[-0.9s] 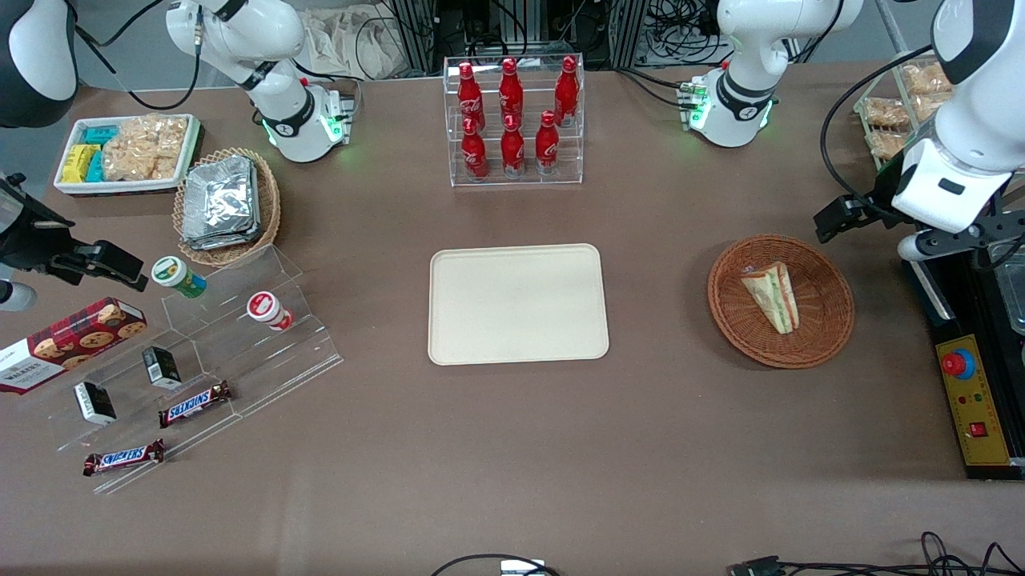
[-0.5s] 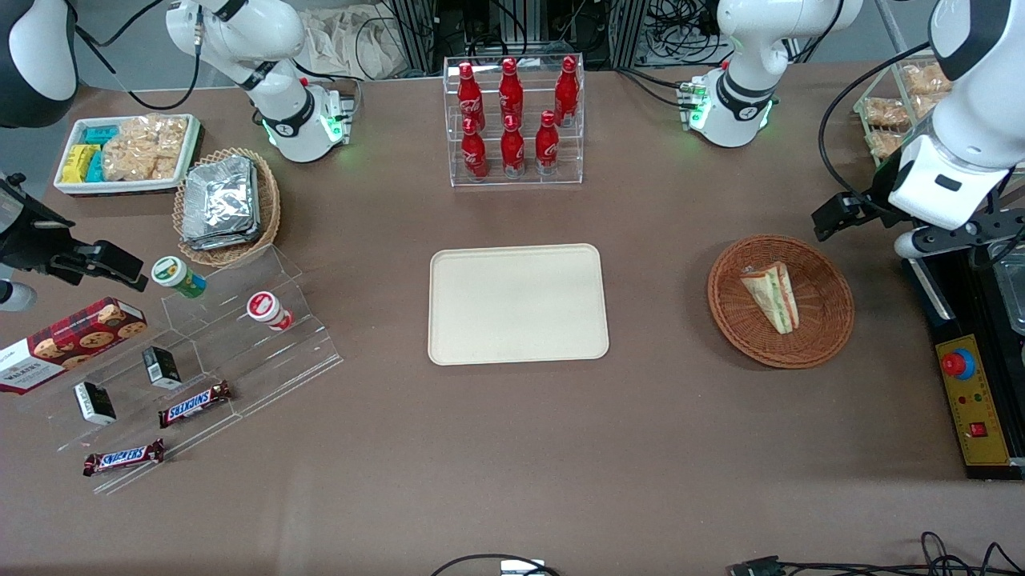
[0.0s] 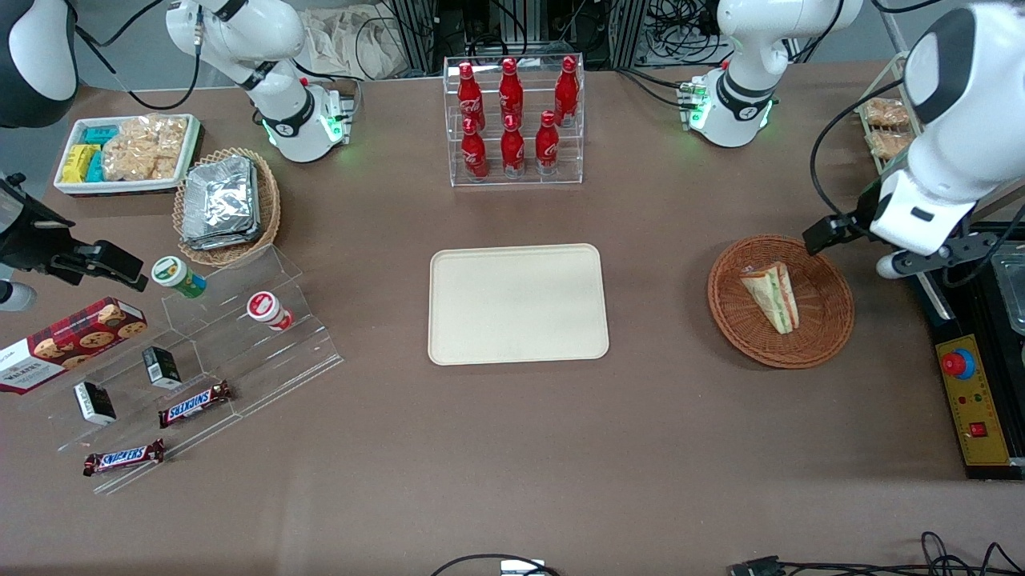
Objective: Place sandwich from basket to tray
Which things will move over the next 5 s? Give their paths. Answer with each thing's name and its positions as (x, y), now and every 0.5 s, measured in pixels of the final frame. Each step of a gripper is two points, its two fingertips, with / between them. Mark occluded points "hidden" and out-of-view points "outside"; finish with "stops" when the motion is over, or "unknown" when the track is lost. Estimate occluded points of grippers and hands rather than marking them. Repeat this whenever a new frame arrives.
wrapped triangular sandwich: (774, 296) (774, 296) (774, 296) (774, 296) (803, 278) (833, 260) (839, 247) (698, 263) (604, 282) (583, 301) (577, 304)
gripper: (811, 251)/(866, 237) (782, 277)/(826, 263) (760, 294)/(799, 281) (752, 296)/(780, 286) (763, 294)/(773, 290) (812, 266)/(822, 263) (829, 241)/(842, 238) (643, 232)/(657, 231) (588, 266)/(603, 265) (574, 286)/(588, 286) (568, 294)/(582, 293)

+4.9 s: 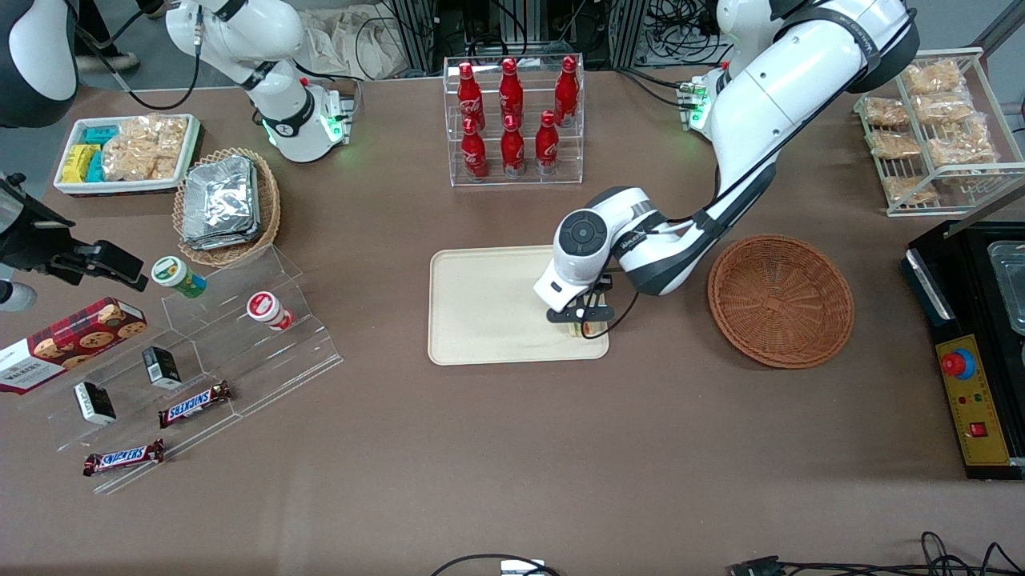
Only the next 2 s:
gripper: (569, 294)/(582, 293) (560, 295)/(590, 293) (558, 299)/(600, 294) (613, 287)/(665, 277) (770, 284)/(831, 272)

